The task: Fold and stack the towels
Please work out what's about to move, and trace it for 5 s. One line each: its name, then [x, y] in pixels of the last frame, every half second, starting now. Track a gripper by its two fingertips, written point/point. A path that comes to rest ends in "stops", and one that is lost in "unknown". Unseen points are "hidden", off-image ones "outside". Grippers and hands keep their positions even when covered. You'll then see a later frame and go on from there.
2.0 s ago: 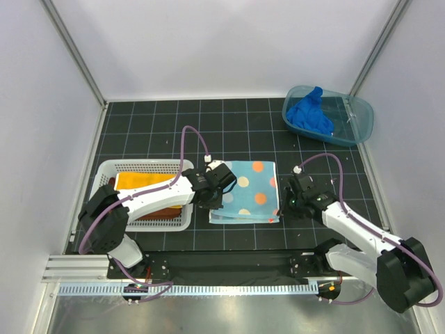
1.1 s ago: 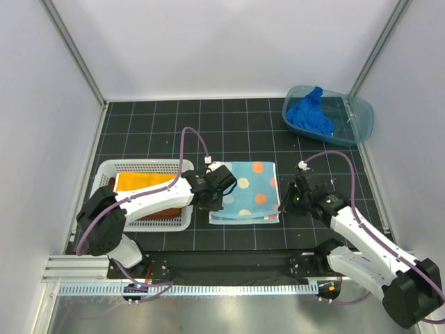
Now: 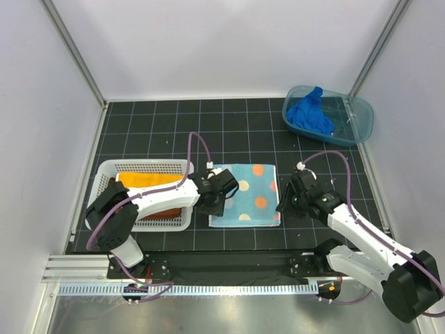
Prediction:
robot's left gripper: [210, 213]/[218, 214] [214, 176]/[221, 176] [209, 170]/[215, 171] [210, 167]/[218, 167] [208, 164]/[216, 164] [210, 167]/[217, 167] [211, 166]/[216, 166] [210, 163]/[217, 164] [210, 162]/[216, 162] [212, 160]/[215, 160] [215, 159]/[215, 159]
robot's right gripper: [277, 209]/[283, 211] [265, 178]/[272, 180] [266, 167]/[271, 169] [269, 161]/[274, 162] [272, 159]/[279, 160] [272, 166]/[279, 167] [274, 166]/[275, 166] [277, 164]/[277, 164] stops

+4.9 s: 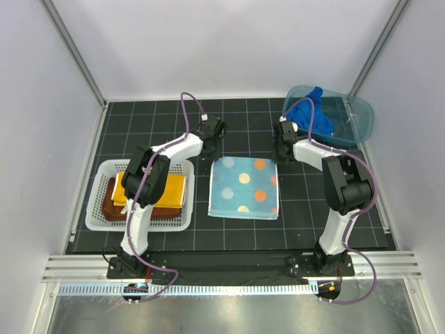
light blue polka-dot towel: [243, 189] [245, 186] [245, 190] [245, 196] [245, 198] stops
robot's left gripper: [215, 159]/[215, 159] [215, 155]/[215, 155] [213, 164]/[213, 164] [213, 178]/[213, 178] [212, 186]/[212, 186] [213, 191]/[213, 191] [208, 195]/[212, 196] [221, 191]/[223, 191] [218, 208]/[219, 208] [221, 197]/[225, 198] [204, 175]/[212, 175]
robot's right gripper: [277, 162]/[277, 162] [281, 156]/[281, 156] [281, 165]/[281, 165] [283, 182]/[283, 182] [282, 194]/[282, 194] [283, 200]/[283, 200] [280, 201]/[286, 203] [275, 198]/[280, 200] [276, 209]/[280, 211] [275, 199]/[282, 202] [236, 194]/[247, 195]

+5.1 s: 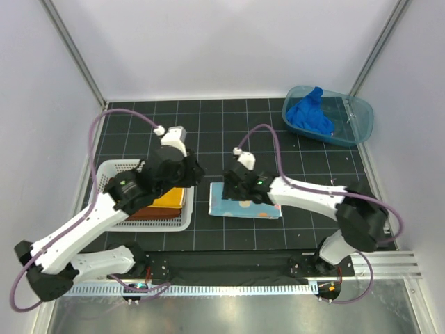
light blue polka-dot towel: [245, 200] [245, 200] [245, 201] [247, 201] [250, 202] [250, 203] [256, 205] [249, 201] [230, 194] [199, 187] [180, 184]
robot's left gripper: [196, 171]/[204, 171] [173, 177]/[183, 176] [173, 190]/[184, 189] [175, 192]/[185, 190] [175, 191]/[185, 190] [176, 191]/[185, 190] [180, 191]/[188, 190] [184, 194]/[192, 193] [184, 191]/[191, 189] [160, 168]/[167, 167] [147, 162]/[154, 160]
robot's right gripper: [225, 193]/[237, 194] [209, 197]/[223, 196] [219, 197]/[222, 196] [214, 197]/[224, 196] [215, 198]/[230, 196] [223, 198]/[228, 197] [230, 200]/[232, 200] [230, 191]/[232, 191] [214, 181]/[215, 181] [180, 171]/[182, 172] [160, 167]/[161, 167]

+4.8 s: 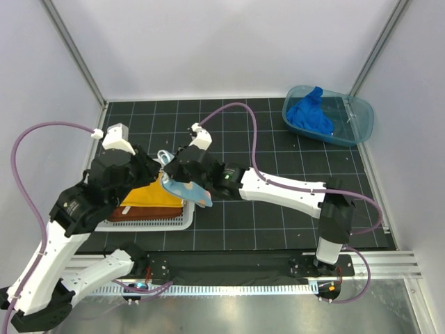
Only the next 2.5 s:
light blue polka-dot towel: [185, 184] [170, 183] [156, 188] [152, 190] stops
robot's left gripper: [152, 165]/[159, 163] [133, 159]/[139, 157] [125, 171]/[132, 169] [130, 174]/[137, 172] [136, 168]/[143, 166] [181, 173]/[188, 172]
robot's right gripper: [166, 169]/[168, 169] [147, 170]/[149, 170] [134, 174]/[136, 174] [122, 180]/[136, 180] [137, 169]/[152, 168] [230, 163]/[249, 163]

